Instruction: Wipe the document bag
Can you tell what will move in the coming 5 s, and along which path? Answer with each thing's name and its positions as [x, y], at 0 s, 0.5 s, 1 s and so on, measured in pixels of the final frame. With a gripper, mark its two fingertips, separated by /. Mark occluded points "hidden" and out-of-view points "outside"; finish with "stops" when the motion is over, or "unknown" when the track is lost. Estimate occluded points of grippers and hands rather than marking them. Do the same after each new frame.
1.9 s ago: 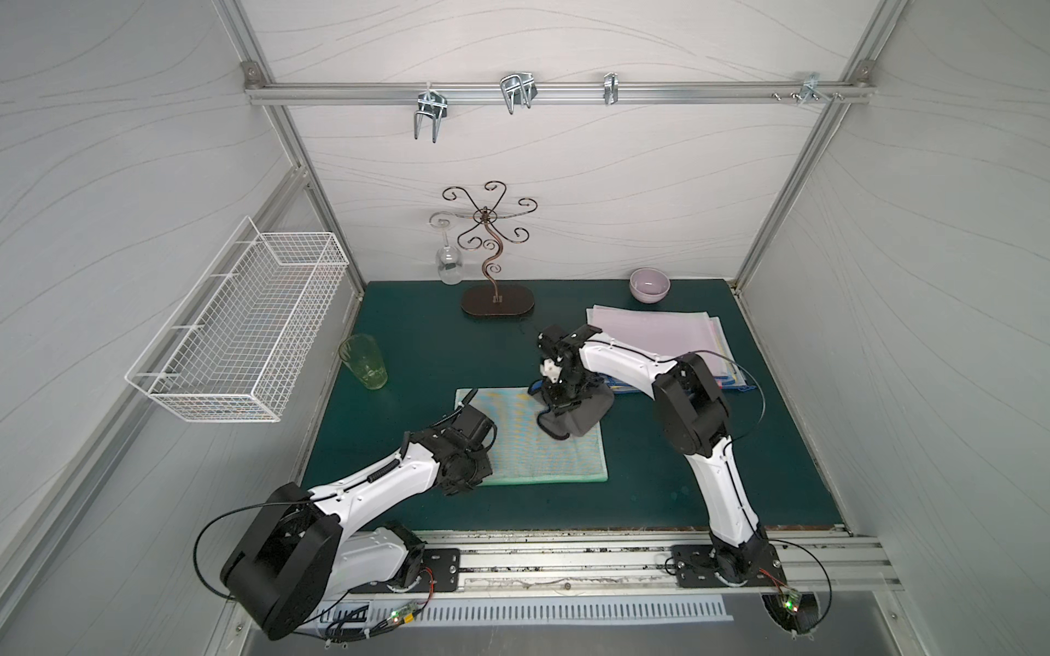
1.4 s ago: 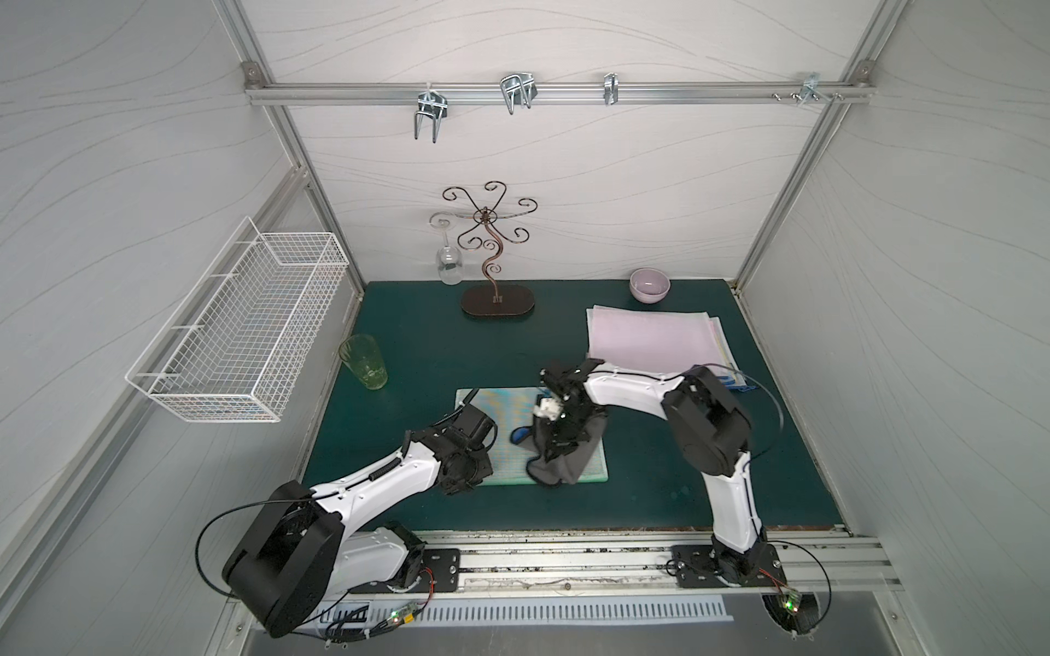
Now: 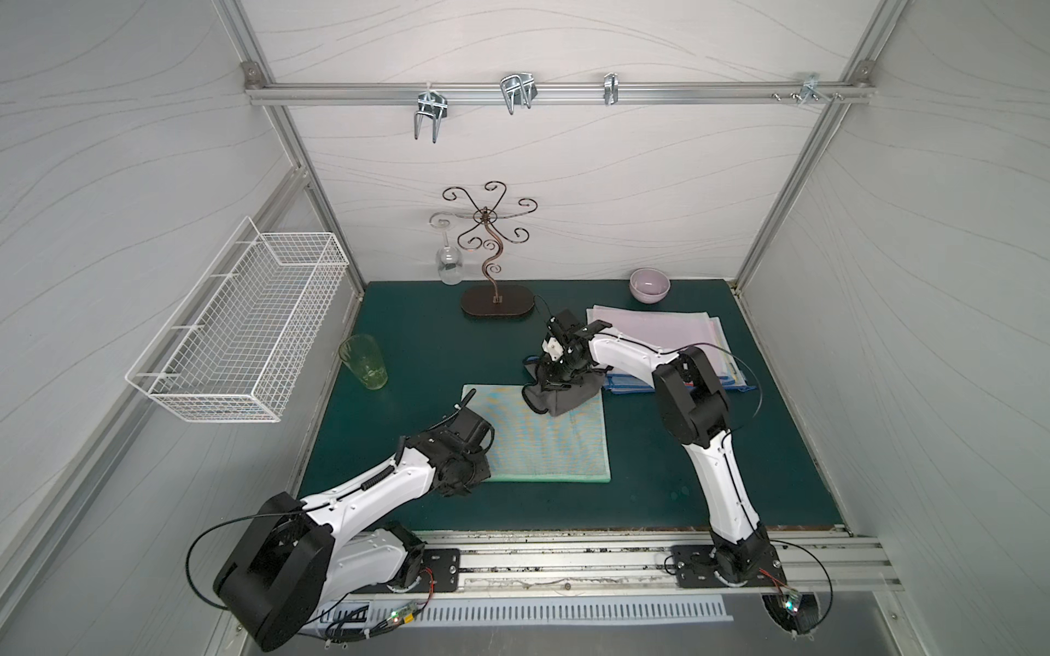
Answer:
gray cloth: [563, 392] [560, 441] [651, 465] [666, 465] [670, 464] [675, 464] [679, 464] [676, 459] stops
robot's left gripper: [476, 476]/[476, 476] [477, 474]/[477, 474] [477, 472]/[477, 472] [488, 443]/[495, 441] [562, 434]/[569, 435] [627, 454]/[633, 456] [636, 459]/[641, 460] [627, 459]/[638, 462] [575, 439]/[586, 440] [552, 451]/[563, 450] [551, 450]/[561, 449]
robot's right gripper: [544, 392]/[546, 392] [532, 466]/[535, 465] [640, 465]/[644, 465] [621, 446]/[663, 455] [632, 452]/[673, 465] [634, 452]/[674, 469] [643, 444]/[682, 466] [660, 420]/[688, 439] [607, 420]/[629, 428] [593, 427]/[609, 432] [576, 431]/[590, 437]

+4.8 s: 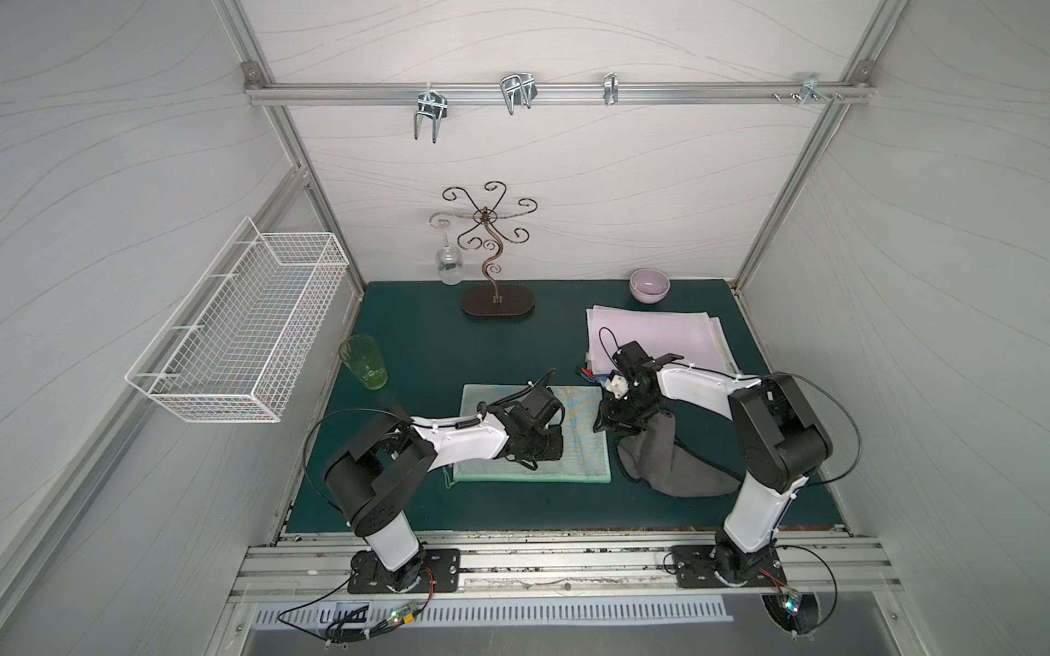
light green mesh document bag: [535, 433] [527, 430] [568, 387] [608, 347] [631, 346] [653, 344] stops
robot's left gripper: [551, 450]/[562, 449] [550, 450]/[561, 449] [524, 417]/[536, 414] [508, 423]/[519, 419] [504, 417]/[515, 413] [505, 412]/[516, 409] [505, 413]/[517, 409] [498, 404]/[514, 400] [477, 397]/[500, 390] [448, 399]/[487, 387] [420, 397]/[461, 385]
robot's right gripper: [593, 432]/[609, 436] [574, 437]/[577, 439] [603, 377]/[604, 377] [656, 351]/[657, 351] [681, 342]/[682, 342] [694, 343]/[694, 342] [686, 350]/[711, 338] [682, 326]/[721, 321] [647, 339]/[685, 342] [649, 347]/[687, 350] [681, 353]/[720, 365]

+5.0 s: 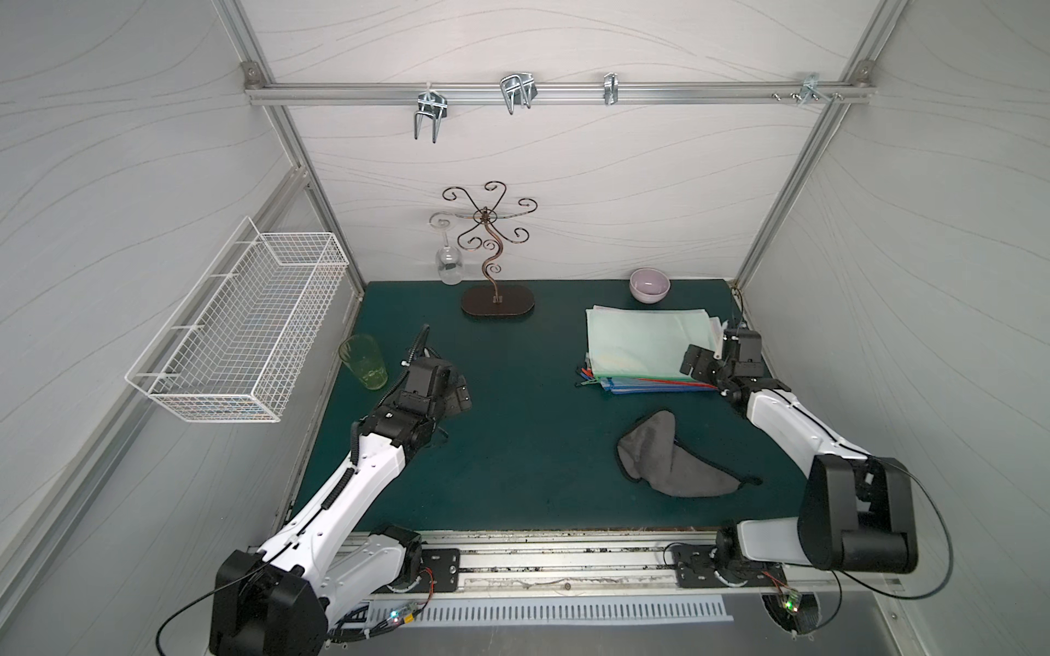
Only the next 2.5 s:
robot's left gripper: [417, 398]/[459, 386] [387, 404]/[426, 387] [377, 393]/[416, 377] [389, 392]/[426, 380] [394, 381]/[432, 371] [395, 382]/[432, 372]
robot's right gripper: [686, 355]/[724, 368] [681, 378]/[720, 387] [670, 373]/[709, 376] stops

